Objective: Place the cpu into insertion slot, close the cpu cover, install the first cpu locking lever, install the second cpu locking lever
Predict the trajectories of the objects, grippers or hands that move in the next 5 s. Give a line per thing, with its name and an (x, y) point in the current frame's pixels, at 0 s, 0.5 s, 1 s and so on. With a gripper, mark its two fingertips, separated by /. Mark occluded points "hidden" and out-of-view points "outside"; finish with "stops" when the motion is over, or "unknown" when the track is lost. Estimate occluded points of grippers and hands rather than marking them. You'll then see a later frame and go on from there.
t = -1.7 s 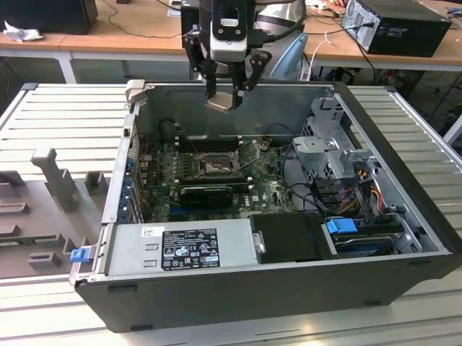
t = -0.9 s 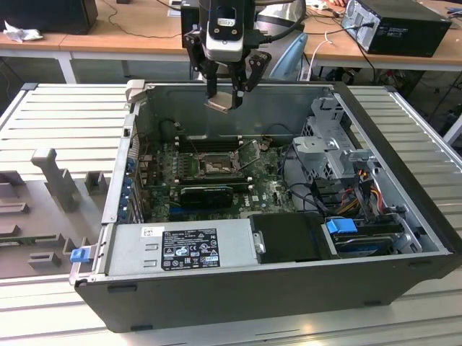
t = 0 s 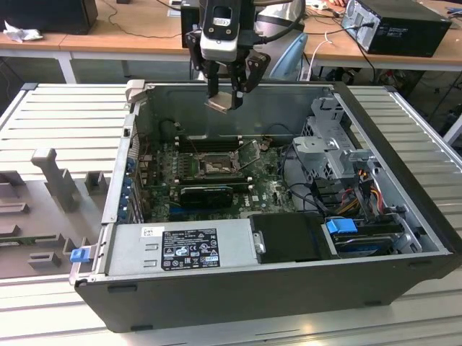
gripper: (235, 109)/(215, 99) (235, 109)/(215, 99) (235, 109)/(216, 99) (235, 110)/(216, 99) (234, 110)/(217, 99) (234, 111)/(218, 99) (234, 111)/(219, 99) (234, 112)/(220, 99) (233, 113)/(221, 99) stops

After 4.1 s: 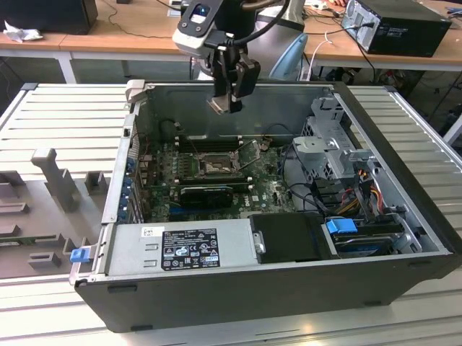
silver cpu chip: (224, 104) (225, 106) (226, 108) (227, 110) (226, 114) (226, 118) (225, 122) (225, 125) (224, 128) (224, 131) (224, 134)
gripper: (233, 113)/(221, 99) (233, 114)/(223, 100) (231, 116)/(224, 101) (231, 119)/(225, 104) (231, 123)/(225, 108) (230, 127)/(224, 112) (230, 131)/(224, 116) (230, 133)/(224, 118) (229, 137)/(224, 122) (228, 140)/(224, 125) (227, 143)/(223, 128)

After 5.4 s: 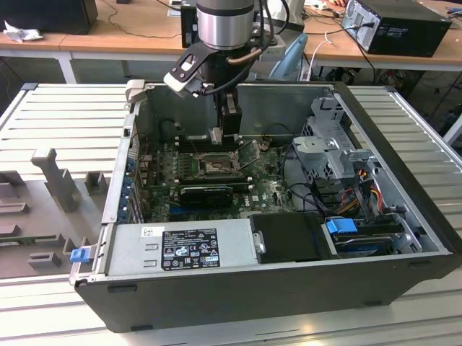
silver cpu chip: (224, 136) (224, 139) (224, 141) (223, 143) (222, 146) (222, 148) (221, 149) (221, 151) (221, 153) stops
gripper: (227, 145)/(223, 130) (227, 148)/(223, 133) (227, 150)/(223, 135) (226, 152)/(222, 137) (224, 155)/(221, 140) (223, 158)/(222, 143) (222, 161)/(221, 146) (222, 163)/(221, 147) stops

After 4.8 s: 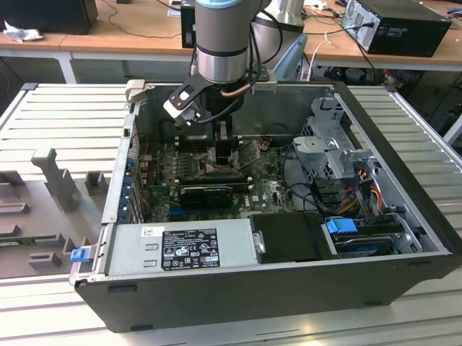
metal cpu socket cover: (247, 154) (247, 154) (244, 154) (237, 153) stops

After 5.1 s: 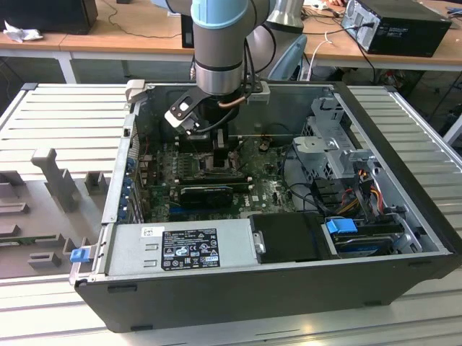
gripper: (219, 169)/(218, 155) (219, 165)/(218, 159) (218, 161)/(218, 161) (219, 160)/(219, 160) (219, 159)/(219, 159) (219, 158)/(219, 158) (221, 158)/(221, 158) (222, 157)/(222, 157) (222, 146)/(222, 146) (232, 145)/(232, 145) (236, 141)/(236, 141)

